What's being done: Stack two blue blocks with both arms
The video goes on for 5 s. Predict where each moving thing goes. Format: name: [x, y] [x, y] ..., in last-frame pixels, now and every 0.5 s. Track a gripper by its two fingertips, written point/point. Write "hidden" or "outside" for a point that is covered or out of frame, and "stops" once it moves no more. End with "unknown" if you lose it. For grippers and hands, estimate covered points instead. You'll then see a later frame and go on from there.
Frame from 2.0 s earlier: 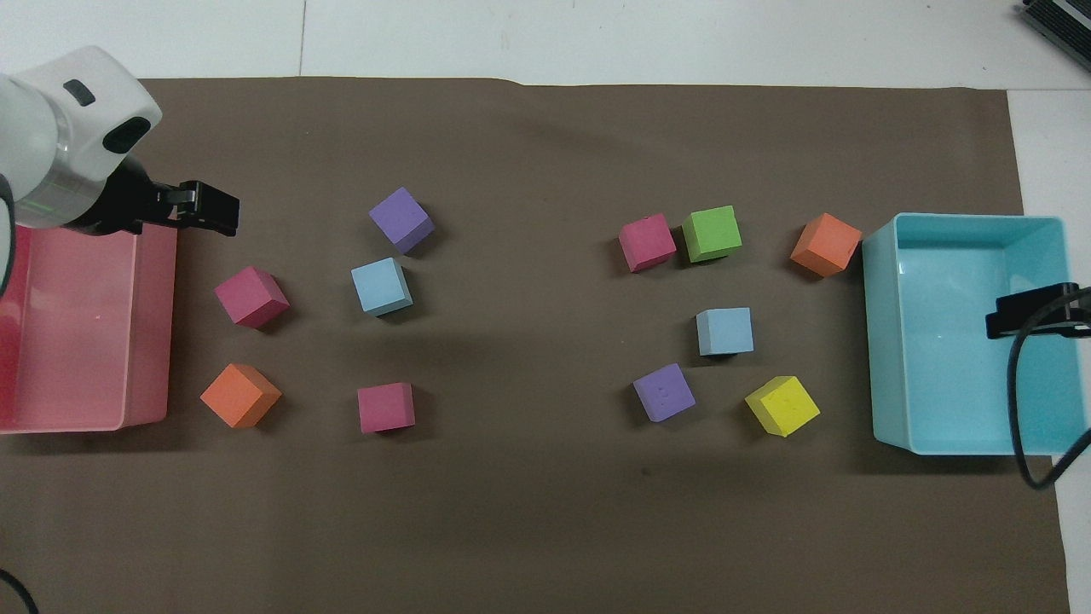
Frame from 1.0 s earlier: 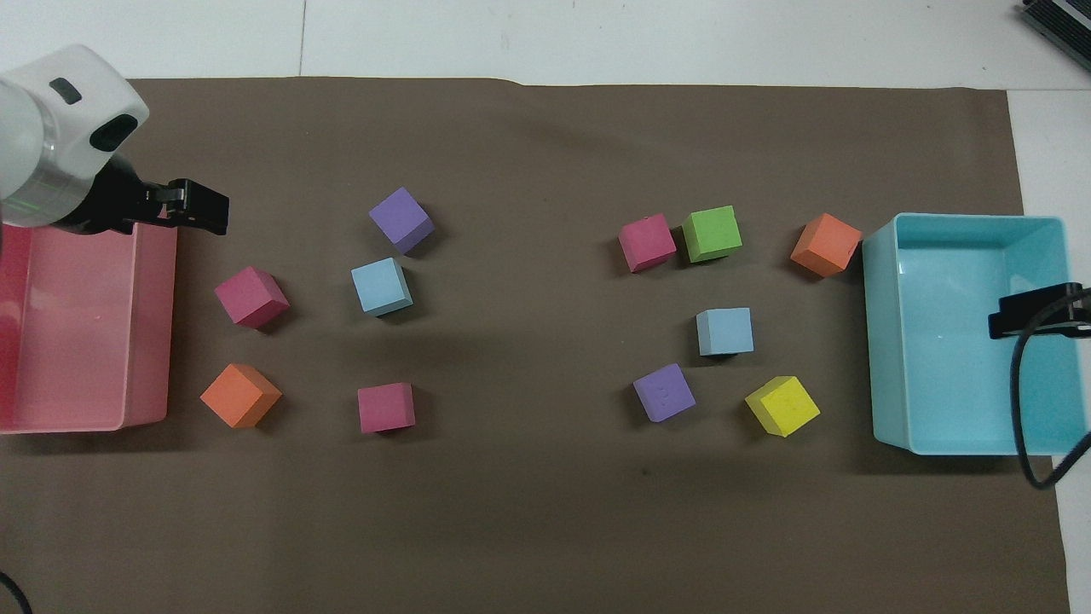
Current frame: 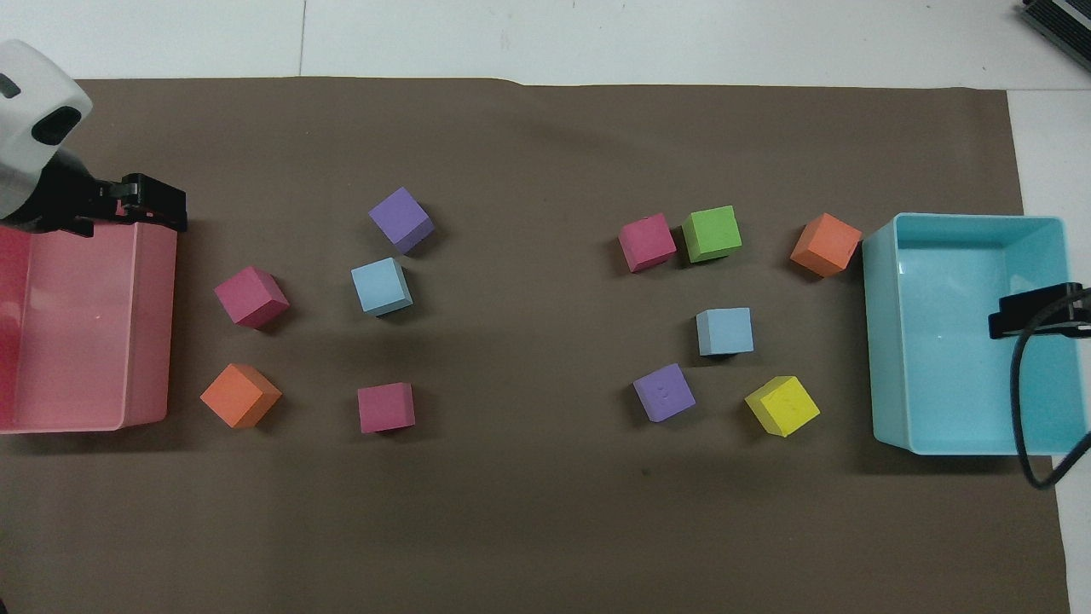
robot's right gripper: outside/[999, 326] outside/[999, 326] outside/[999, 326] outside/[999, 326] outside/[997, 325] [1023, 323]/[930, 318] [954, 323]/[867, 320] [843, 315]/[771, 313] [781, 312]/[716, 312] [763, 323]/[702, 323] [751, 332]/[693, 329]

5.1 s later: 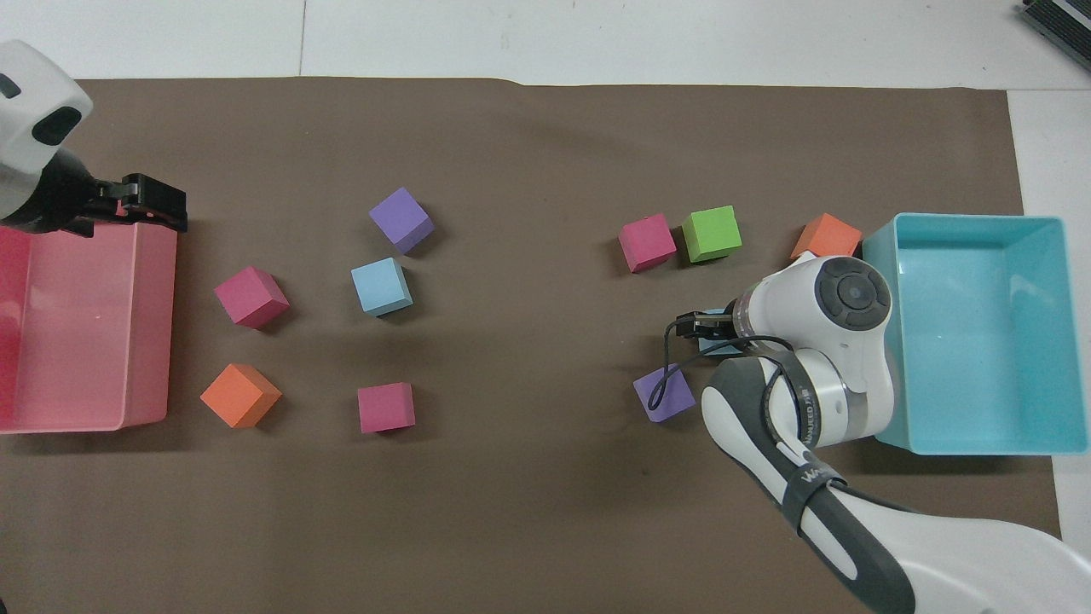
light blue block: [725, 331] [724, 331] [717, 328] [717, 318] [700, 306] [643, 292] hidden hidden hidden hidden [519, 317]
robot's left gripper: [176, 220]/[87, 226] [176, 220]/[87, 226] [176, 220]/[87, 226] [176, 220]/[87, 226] [176, 220]/[87, 226] [176, 220]/[87, 226] [176, 220]/[87, 226] [176, 220]/[87, 226] [176, 220]/[87, 226] [177, 220]/[88, 225] [221, 224]/[134, 224]
robot's right gripper: [747, 333]/[690, 329] [740, 335]/[686, 332] [730, 334]/[695, 332] [733, 320]/[698, 318] [718, 298]/[678, 298] [632, 296]/[593, 295] [560, 307]/[524, 308] [537, 309]/[502, 310] [538, 318]/[504, 320] [547, 318]/[499, 322] [574, 295]/[513, 297]

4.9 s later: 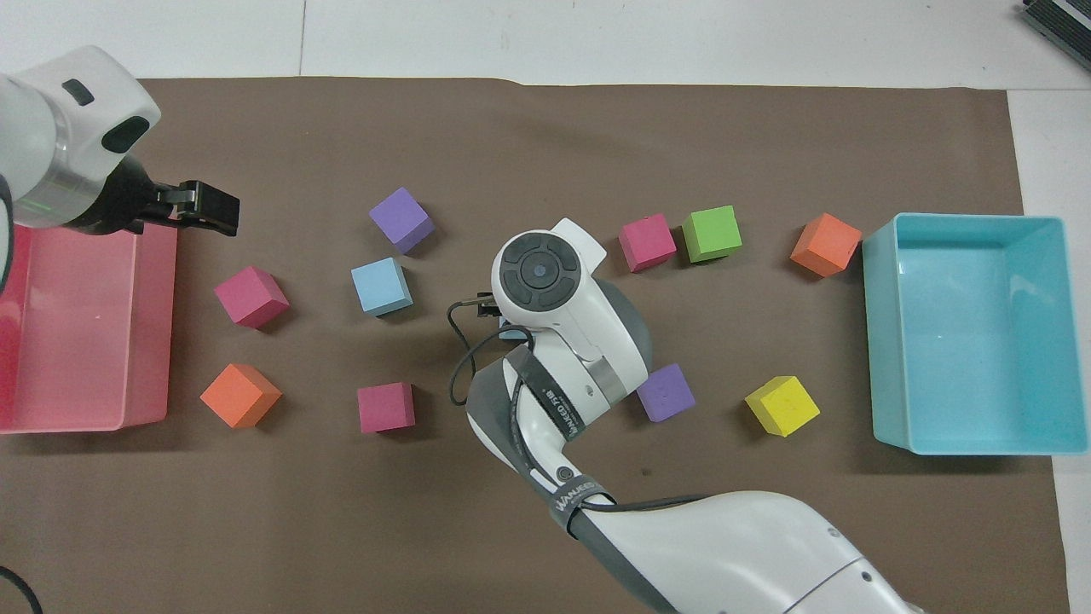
robot's left gripper: [227, 224]/[139, 223] [198, 222]/[110, 224] [195, 222]/[106, 225] [204, 201]/[116, 207] [248, 191]/[167, 194] [311, 225]/[238, 224] [333, 237]/[267, 239] [373, 238]/[311, 249] [393, 261]/[333, 269] [392, 274]/[351, 280] [387, 275]/[351, 280]
robot's right gripper: [566, 301]/[506, 305] [578, 291]/[515, 291] [623, 267]/[556, 265] [669, 264]/[611, 247] [631, 288]/[606, 282] [609, 301]/[608, 301] [604, 302]/[604, 302] [600, 303]/[599, 303] [569, 307]/[568, 307] [575, 314]/[575, 314] [576, 315]/[575, 315]

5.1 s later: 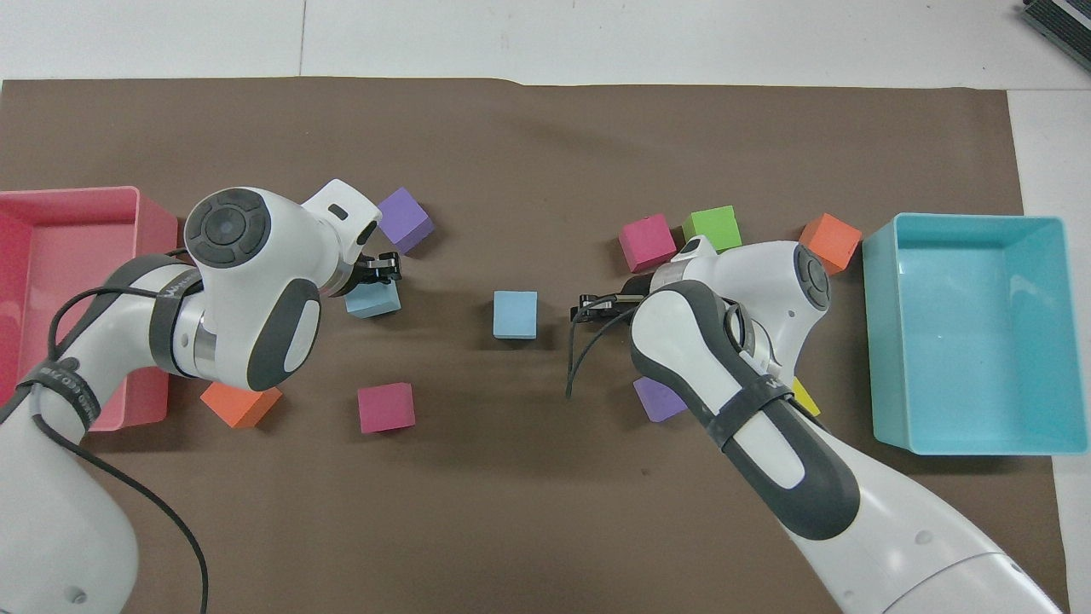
light blue block: [370, 290] [371, 274] [422, 271] [490, 280] [507, 286] [513, 297] [511, 301] stops
robot's left gripper: [383, 274]/[347, 279] [373, 252]/[334, 257] [433, 253]/[393, 255] [517, 267]/[477, 270] [524, 265]/[484, 269] [530, 282]/[491, 284] [527, 284]/[489, 287] [525, 290]/[487, 292] [536, 289]/[475, 292] [522, 273]/[455, 279] [404, 272]/[326, 272]

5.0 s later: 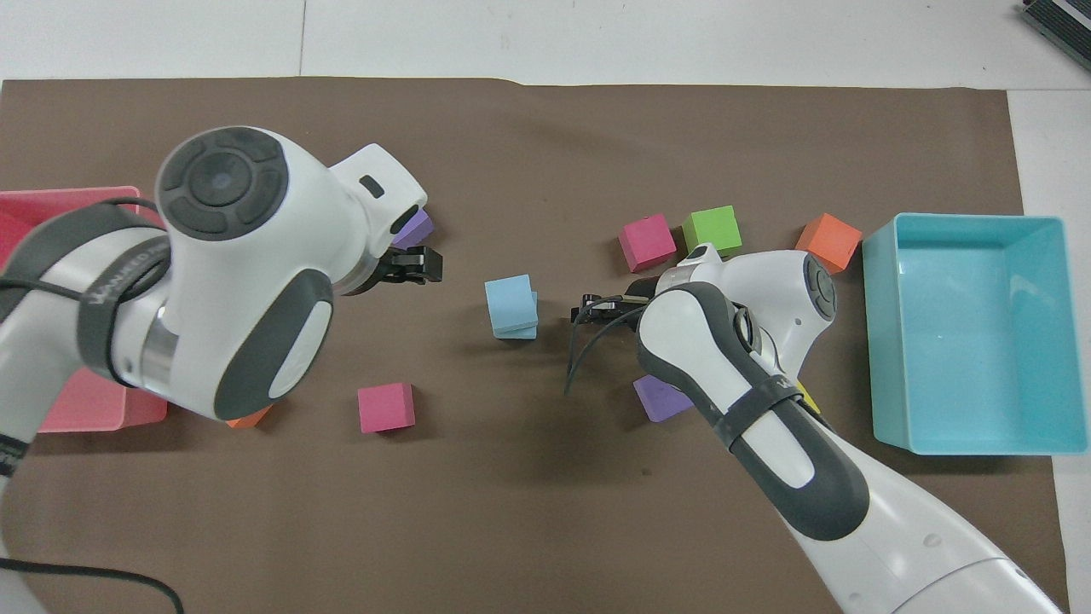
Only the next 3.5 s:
robot's left gripper: [416, 273]/[340, 273] [294, 250]/[208, 246] [248, 248]/[158, 240] [235, 255]/[145, 246] [171, 247]/[79, 247] stops
robot's right gripper: [576, 316]/[575, 316] [621, 293]/[605, 294] [729, 261]/[673, 284] [829, 233]/[765, 257] [969, 237]/[895, 253] outside/[1024, 274] outside/[1022, 296] outside/[1001, 298]

